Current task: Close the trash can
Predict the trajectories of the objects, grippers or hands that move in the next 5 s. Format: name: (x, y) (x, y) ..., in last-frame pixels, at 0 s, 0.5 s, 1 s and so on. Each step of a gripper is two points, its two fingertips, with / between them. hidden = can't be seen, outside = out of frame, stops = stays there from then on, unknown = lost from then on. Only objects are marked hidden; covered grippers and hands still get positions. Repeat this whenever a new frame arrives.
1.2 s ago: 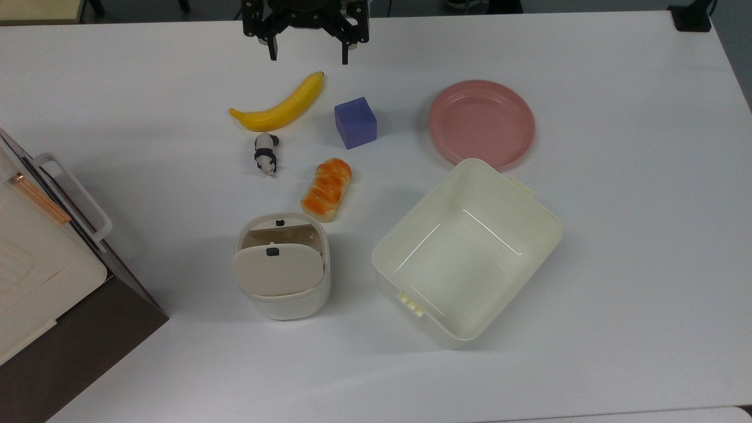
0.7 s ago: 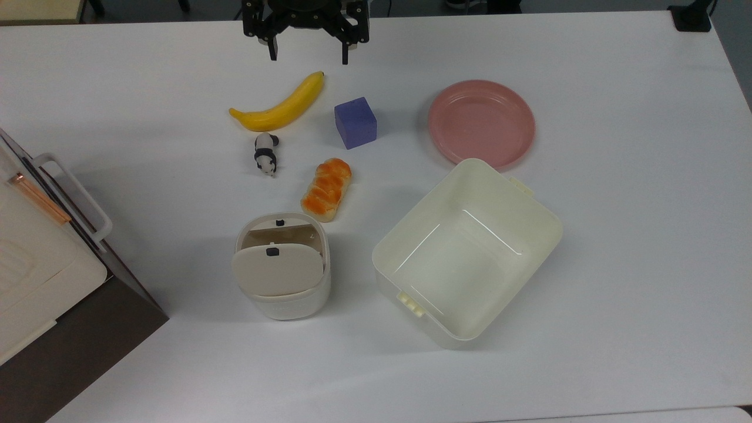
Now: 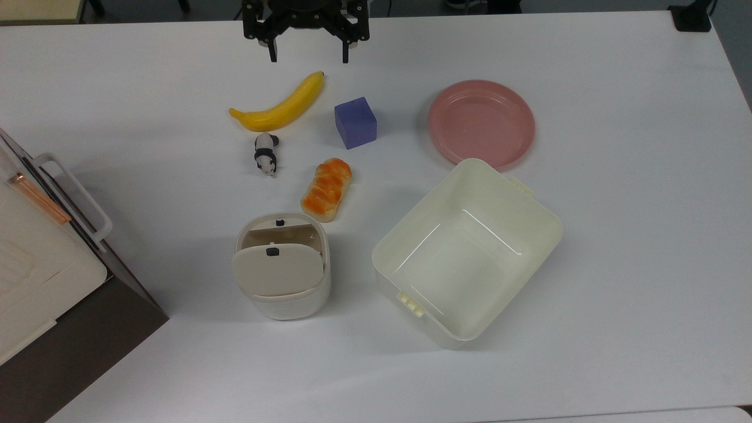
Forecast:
gripper: (278, 58)/(343, 59) (284, 62)/(338, 62) (311, 66)/(312, 66) (311, 66)/(312, 66) (311, 71)/(312, 71) (305, 121)/(305, 121) (293, 179)/(294, 179) (278, 235)/(279, 235) (265, 259)/(265, 259) (257, 252)/(258, 252) (258, 235)/(259, 235)

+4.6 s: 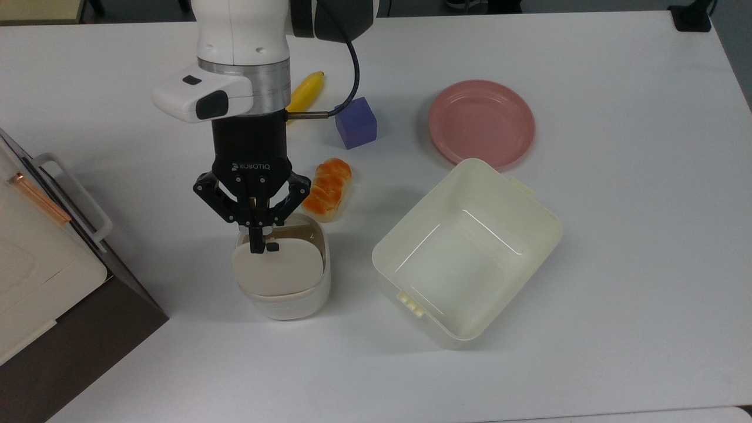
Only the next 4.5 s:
gripper: (258, 250)/(259, 250) (258, 235)/(259, 235) (263, 236)/(263, 236) (276, 225)/(276, 225) (277, 226)/(277, 226) (276, 224)/(277, 224) (275, 145)/(275, 145) (280, 86)/(281, 86) (294, 56)/(322, 56) (279, 46)/(344, 45)

